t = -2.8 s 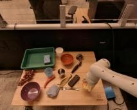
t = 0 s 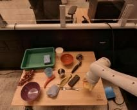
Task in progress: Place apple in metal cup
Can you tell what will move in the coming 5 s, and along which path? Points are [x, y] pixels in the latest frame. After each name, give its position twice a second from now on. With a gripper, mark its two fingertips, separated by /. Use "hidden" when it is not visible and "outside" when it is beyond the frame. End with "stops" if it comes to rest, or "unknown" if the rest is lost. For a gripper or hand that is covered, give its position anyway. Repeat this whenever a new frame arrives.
cut red apple half: [86, 85] [86, 83] [84, 80] [83, 77] [81, 75] [82, 75] [83, 77] [83, 78] [82, 78] [78, 74] [75, 71]
robot's right gripper: [86, 85]/[85, 84] [85, 82]/[84, 82] [83, 80]/[82, 79] [81, 78]/[81, 77] [81, 76]/[80, 75] [82, 77]/[81, 76] [82, 78]/[81, 77] [82, 79]/[81, 78] [81, 78]/[80, 78] [78, 74]/[77, 74] [74, 72]/[73, 71]

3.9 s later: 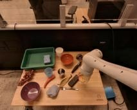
cut red apple half: [82, 78] [79, 75] [75, 71] [72, 69] [68, 68] [65, 68] [63, 69] [63, 69] [62, 69] [62, 69] [61, 70]
robot's right gripper: [81, 79]/[81, 78] [79, 75]/[78, 75] [75, 72]/[74, 72] [70, 70]/[70, 69] [66, 70]/[65, 69] [64, 70]/[63, 70] [62, 70]/[61, 70] [64, 71]/[58, 70] [68, 71]/[54, 69] stops

